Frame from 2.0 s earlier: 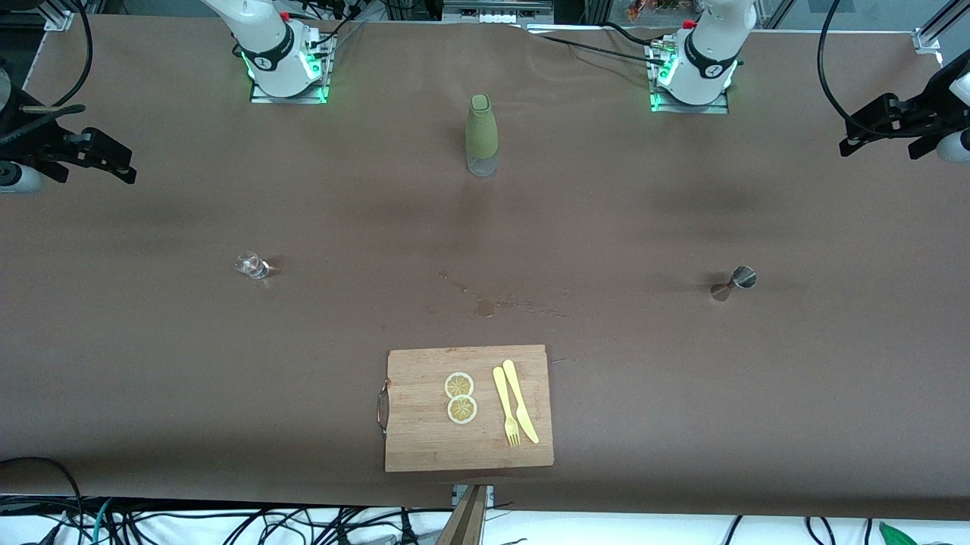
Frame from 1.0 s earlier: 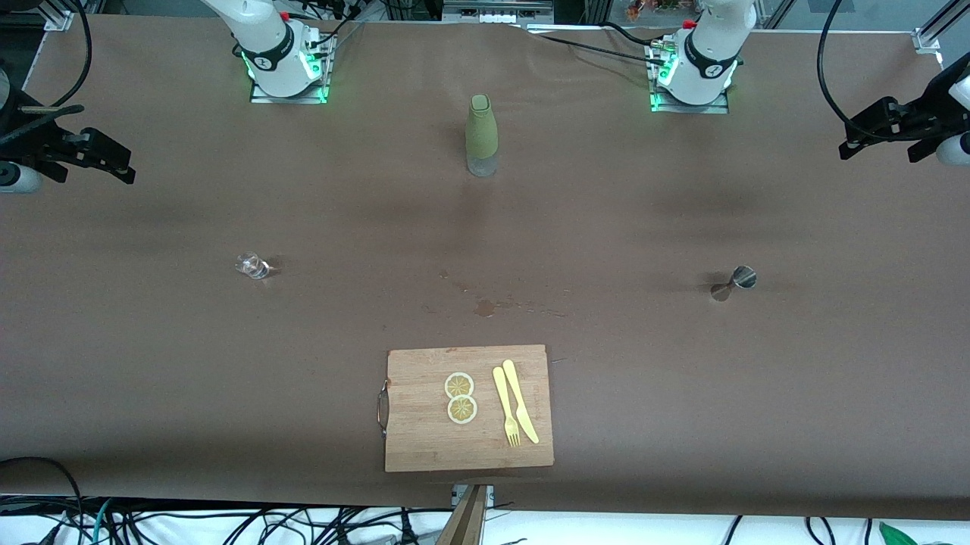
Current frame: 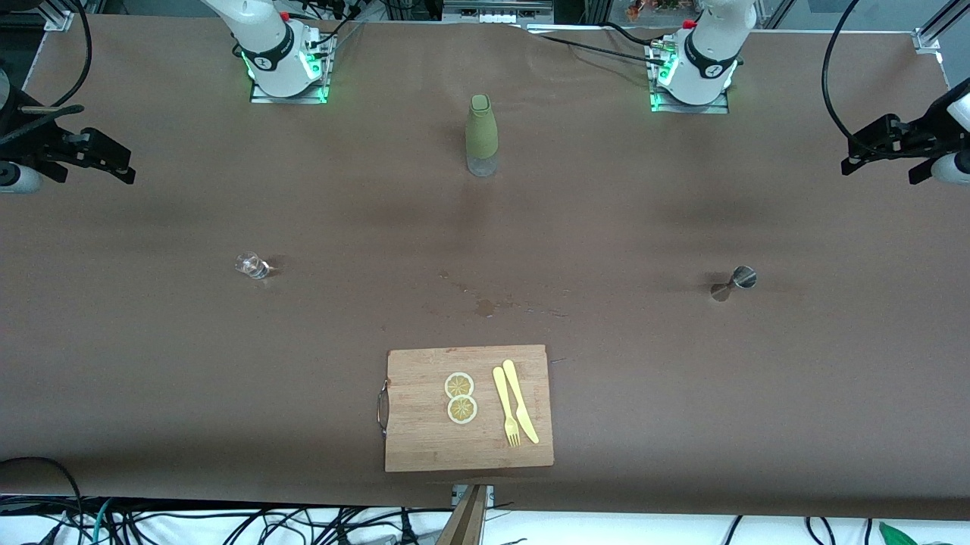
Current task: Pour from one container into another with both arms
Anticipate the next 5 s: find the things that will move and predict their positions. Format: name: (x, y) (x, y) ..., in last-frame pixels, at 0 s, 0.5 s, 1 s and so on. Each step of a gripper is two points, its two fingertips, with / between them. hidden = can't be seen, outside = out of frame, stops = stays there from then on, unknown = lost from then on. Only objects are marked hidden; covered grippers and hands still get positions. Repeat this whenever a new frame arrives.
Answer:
robot's left gripper: (845, 168)/(907, 176) (850, 175)/(911, 184) (849, 178)/(910, 188) (855, 184)/(915, 199) (880, 207)/(930, 236) (869, 232)/(902, 272) (830, 242)/(850, 284) (787, 252)/(801, 294) (759, 256)/(771, 295) (744, 262)/(758, 301) (729, 265)/(742, 303)
robot's right gripper: (66, 177)/(129, 178) (67, 178)/(130, 179) (80, 182)/(142, 182) (99, 202)/(156, 186) (97, 215)/(143, 181) (115, 239)/(137, 195) (152, 265)/(159, 221) (190, 282)/(193, 240) (221, 285)/(222, 245) (244, 284)/(243, 246) (256, 285)/(253, 247)

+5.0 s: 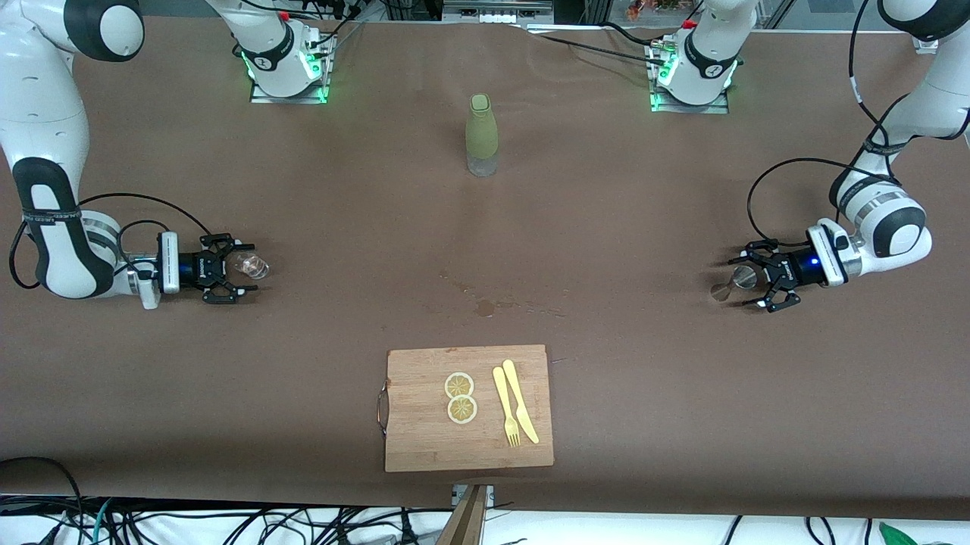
small clear glass: (255, 266) (255, 266) (256, 268) (261, 273) (279, 283) (312, 292) (344, 301) (390, 297) (439, 290) (471, 285) (488, 284)
metal jigger: (734, 283) (734, 283) (732, 283) (725, 284) (704, 286) (663, 290) (622, 294) (588, 293) (557, 289) (537, 290) (526, 294)
robot's left gripper: (728, 266)/(742, 304) (714, 270)/(727, 306) (709, 283)/(713, 295) (706, 290)/(708, 293) (683, 290)/(684, 294) (637, 294)/(638, 298) (599, 298)/(599, 302) (571, 300)/(572, 304) (536, 292)/(537, 296) (512, 291)/(513, 295) (502, 295)/(502, 299)
robot's right gripper: (256, 285)/(254, 248) (260, 281)/(258, 251) (262, 278)/(261, 258) (268, 280)/(267, 260) (282, 295)/(279, 274) (303, 303)/(300, 281) (347, 309)/(345, 286) (396, 310)/(399, 287) (435, 301)/(442, 279) (464, 292)/(474, 271) (475, 287)/(486, 266)

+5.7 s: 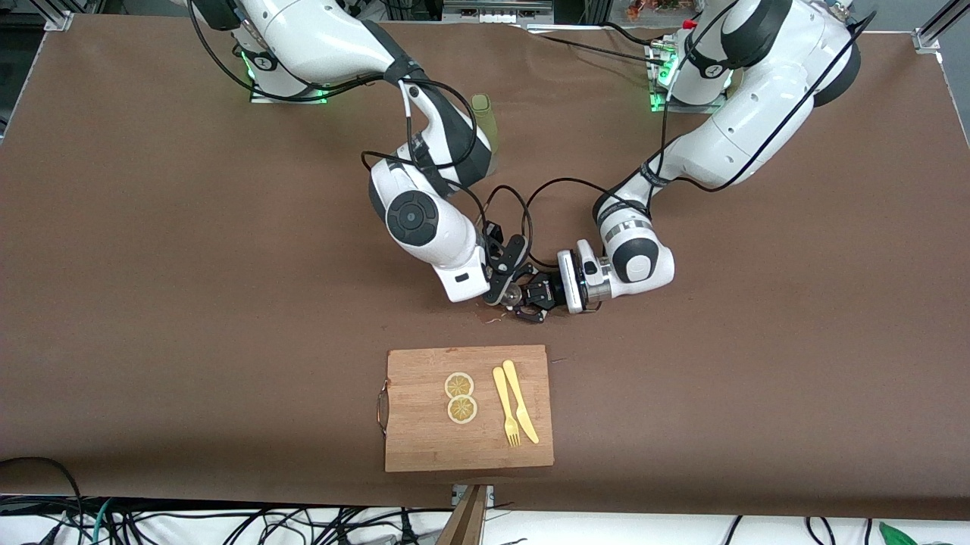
small clear glass: (511, 282) (514, 282) (515, 282) (515, 282) (515, 282) (514, 283) (513, 283) (483, 297) (449, 313) (386, 313) (335, 299)
metal jigger: (512, 300) (509, 299) (508, 298) (508, 298) (508, 298) (508, 298) (508, 298) (509, 302) (511, 308) (558, 330) (636, 338)
robot's left gripper: (492, 301)/(493, 305) (487, 298)/(488, 302) (487, 299)/(488, 302) (487, 299)/(488, 302) (487, 299)/(488, 303) (487, 300)/(488, 304) (486, 300)/(487, 303) (486, 300)/(486, 304) (495, 314)/(496, 317) (532, 338)/(533, 342) (614, 346)/(615, 350)
robot's right gripper: (485, 279)/(496, 258) (489, 280)/(500, 260) (488, 281)/(498, 261) (487, 282)/(497, 262) (485, 283)/(496, 263) (484, 283)/(494, 263) (482, 286)/(492, 266) (474, 299)/(486, 279) (446, 321)/(455, 299) (391, 324)/(394, 300) (342, 305)/(339, 281)

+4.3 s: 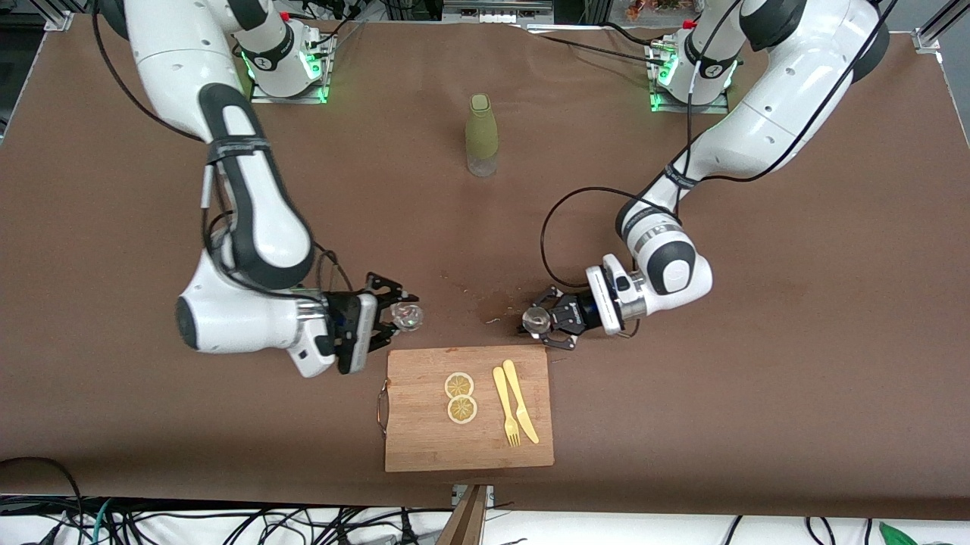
small clear glass: (408, 316) (350, 306) (310, 286) (280, 261) (266, 253) (263, 255) stops
metal jigger: (533, 324) (601, 339) (691, 334) (740, 309) (759, 295) (756, 289) stops
robot's left gripper: (514, 329)/(516, 333) (579, 344)/(581, 349) (672, 337)/(673, 341) (729, 309)/(730, 313) (735, 299)/(736, 303) (730, 294)/(730, 297) (732, 290)/(732, 294) (730, 286)/(732, 296) (729, 282)/(733, 299) (736, 271)/(745, 307) (749, 271)/(760, 310)
robot's right gripper: (411, 323)/(417, 300) (359, 313)/(358, 289) (323, 295)/(318, 272) (296, 268)/(290, 247) (276, 261)/(271, 241) (275, 265)/(271, 246) (274, 268)/(269, 250) (273, 272)/(267, 249) (258, 278)/(251, 243) (229, 274)/(221, 238) (201, 278)/(191, 239)

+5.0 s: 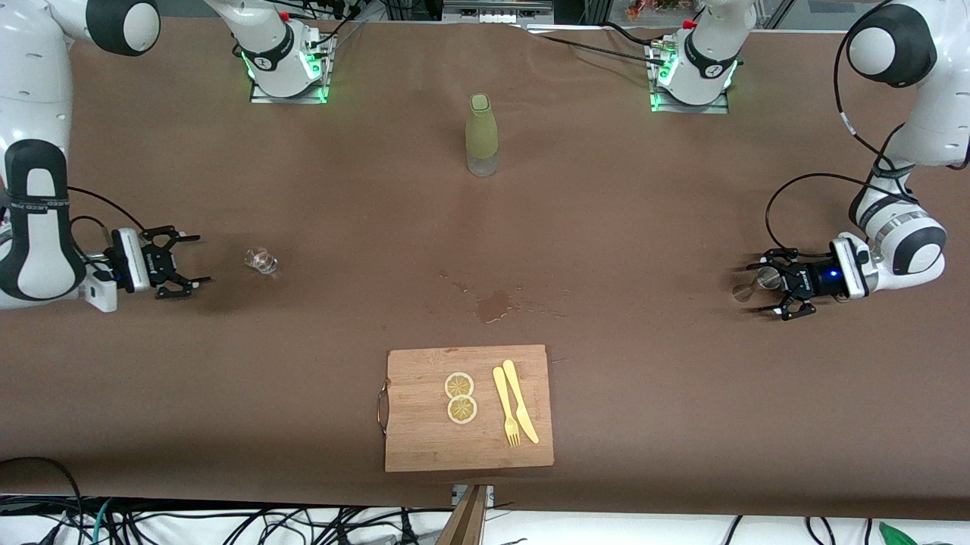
robot's left gripper: (748, 271)/(759, 309) (773, 264)/(783, 304) (817, 259)/(829, 302) (848, 257)/(864, 302) (857, 249)/(883, 293) (824, 235)/(862, 265) (777, 221)/(830, 227) (802, 211)/(857, 209) (818, 197)/(876, 194) (815, 183)/(874, 182) (818, 175)/(877, 175)
robot's right gripper: (205, 277)/(195, 239) (176, 285)/(168, 243) (158, 285)/(159, 240) (167, 280)/(179, 234) (181, 257)/(212, 214) (168, 215)/(220, 194) (124, 194)/(184, 187) (71, 182)/(134, 182) (52, 172)/(115, 177) stops

